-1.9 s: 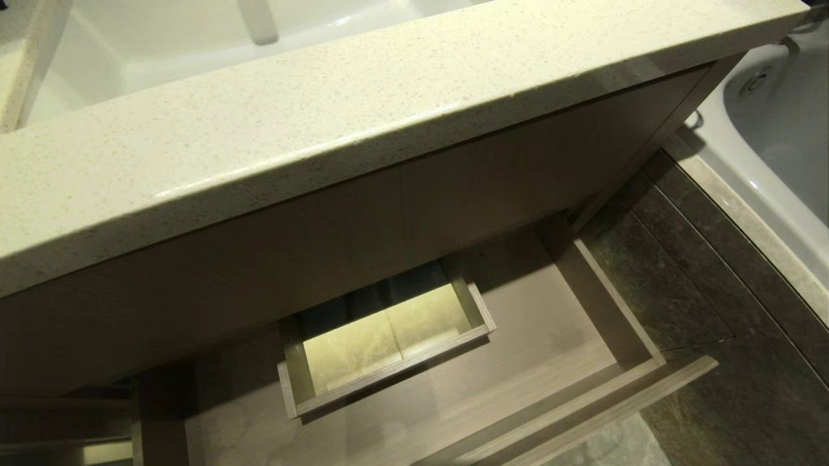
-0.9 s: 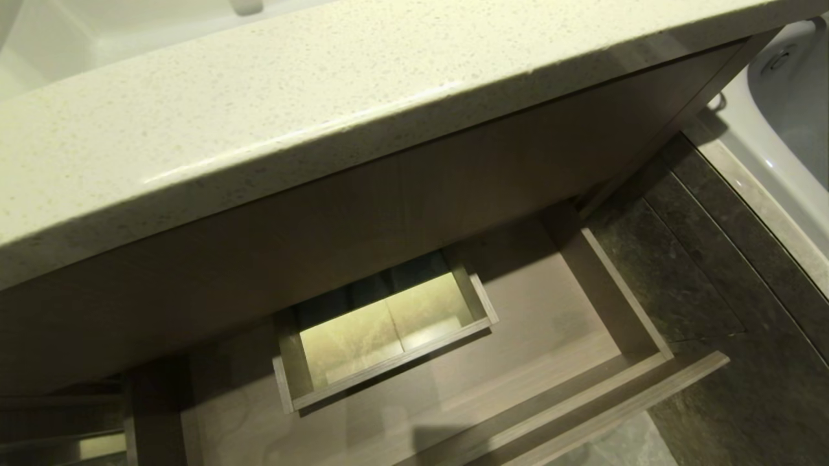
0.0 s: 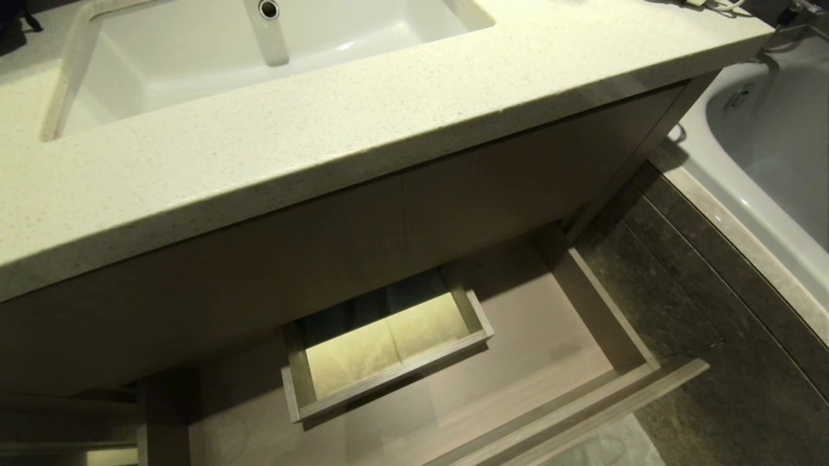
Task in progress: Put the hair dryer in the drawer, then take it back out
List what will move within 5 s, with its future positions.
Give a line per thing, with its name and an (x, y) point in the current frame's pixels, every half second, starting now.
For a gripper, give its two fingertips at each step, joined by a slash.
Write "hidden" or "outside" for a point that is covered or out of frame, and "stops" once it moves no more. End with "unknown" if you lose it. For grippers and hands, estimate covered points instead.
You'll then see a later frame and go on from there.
white hair dryer with bundled cord: (661, 0) (604, 19) (597, 26) (597, 26) (593, 38) (584, 67) (576, 88) stops

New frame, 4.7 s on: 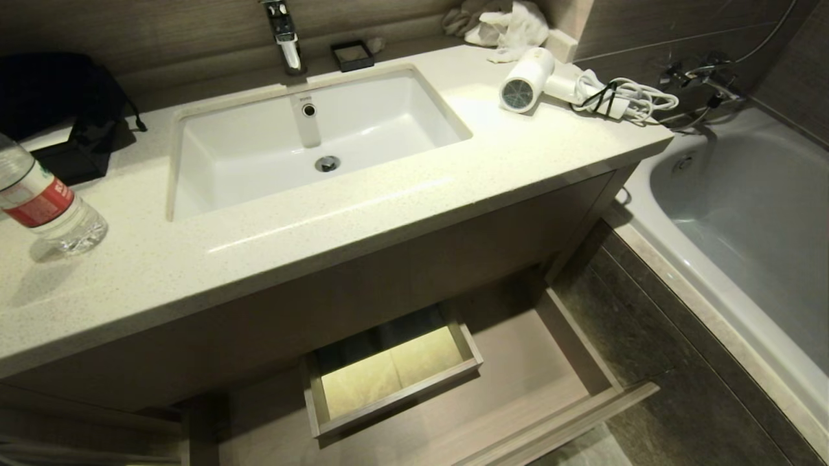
robot's right gripper: outside outside outside (774, 105)/(777, 104) (708, 95)/(710, 94) (667, 120)/(703, 98) (646, 125)/(698, 93) (633, 120)/(691, 84) (626, 125)/(684, 89) (633, 122)/(671, 99) (650, 110)/(658, 105)

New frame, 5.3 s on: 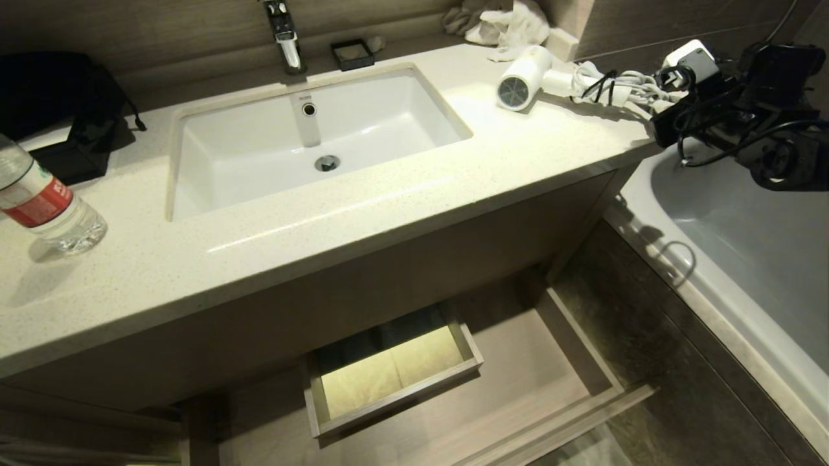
white hair dryer with bundled cord: (574, 83) (567, 81) (560, 80) (556, 83) (558, 95) (559, 95) (559, 95) (560, 95) (564, 92) (569, 87) (578, 85)
robot's right gripper: (652, 99)/(660, 94) (656, 80)/(664, 75) (646, 88)/(654, 82) (637, 102)/(644, 97) (624, 121)/(663, 94) (613, 138)/(663, 103) (616, 139)/(671, 99) (614, 135)/(670, 94) (627, 130)/(649, 114) (642, 117)/(648, 112) (660, 99)/(668, 94)

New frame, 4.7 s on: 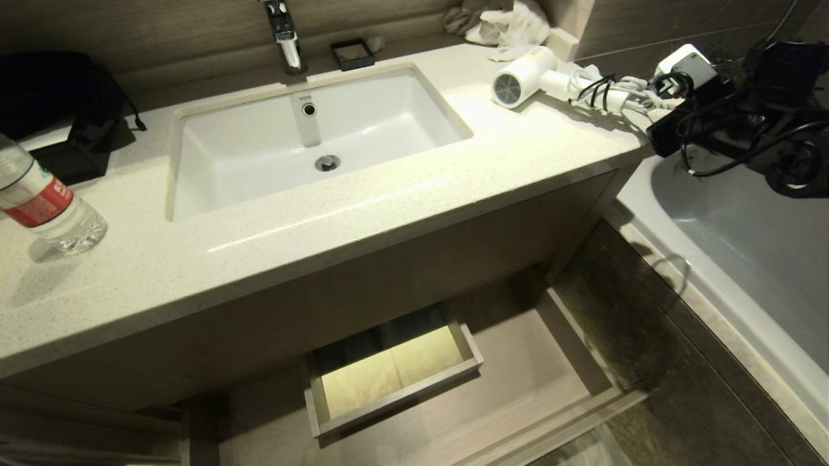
white hair dryer with bundled cord: (571, 85) (581, 84) (583, 94) (584, 102) (584, 105) (584, 106) (584, 106) (587, 105) (598, 104) (613, 103) (628, 101)
robot's right gripper: (649, 107)/(655, 102) (663, 97)/(670, 92) (659, 115)/(666, 110) (651, 151)/(658, 146) (639, 162)/(669, 138) (627, 176)/(672, 138) (627, 161)/(681, 118) (637, 155)/(673, 128) (656, 141)/(662, 136) (674, 117)/(682, 112) (717, 81)/(726, 74)

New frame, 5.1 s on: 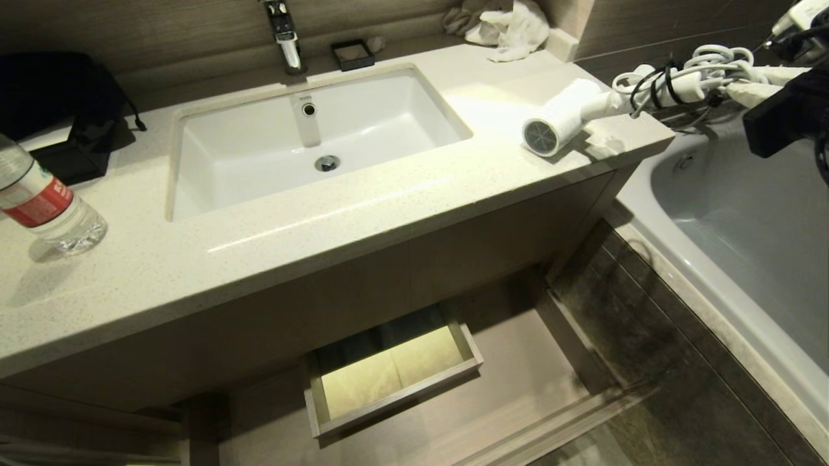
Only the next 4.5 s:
white hair dryer with bundled cord: (630, 101) (691, 171) (744, 295) (718, 317) (700, 337) (694, 358) (672, 377) (627, 357) (587, 336) (554, 322)
robot's right gripper: (726, 74)/(736, 67) outside outside outside (812, 287)/(819, 279) (796, 311)/(803, 303) (762, 344)/(767, 337) (687, 322)/(691, 317) (632, 304)/(636, 299) (594, 303)/(597, 299)

